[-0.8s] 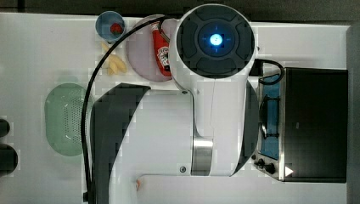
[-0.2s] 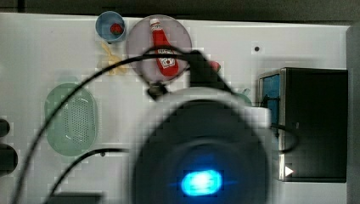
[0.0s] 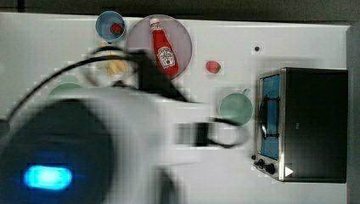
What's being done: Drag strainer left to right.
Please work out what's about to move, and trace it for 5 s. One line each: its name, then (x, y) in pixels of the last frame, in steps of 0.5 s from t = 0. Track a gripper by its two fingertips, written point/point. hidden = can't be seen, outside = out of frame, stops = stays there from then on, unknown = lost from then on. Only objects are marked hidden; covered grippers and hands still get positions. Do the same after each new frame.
green oval strainer: (71, 119) (71, 119) (71, 119) (72, 119) (73, 118) (79, 118) (92, 117) (108, 116) (129, 116) (152, 118) (174, 119)
gripper: (161, 135)/(128, 100) (58, 147)/(35, 116) (46, 139)/(38, 109) (72, 141)/(71, 115) (89, 134)/(90, 111) (96, 132)/(98, 110) (104, 131)/(106, 108) (124, 132)/(126, 110) (148, 131)/(148, 109) (172, 130)/(171, 108) (193, 129)/(191, 107)

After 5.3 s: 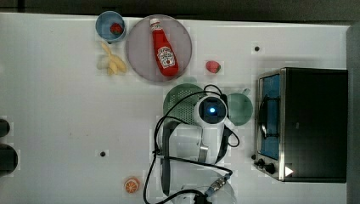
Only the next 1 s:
gripper: (205, 132)/(203, 109) (202, 134)/(198, 112) (177, 119)/(162, 95)

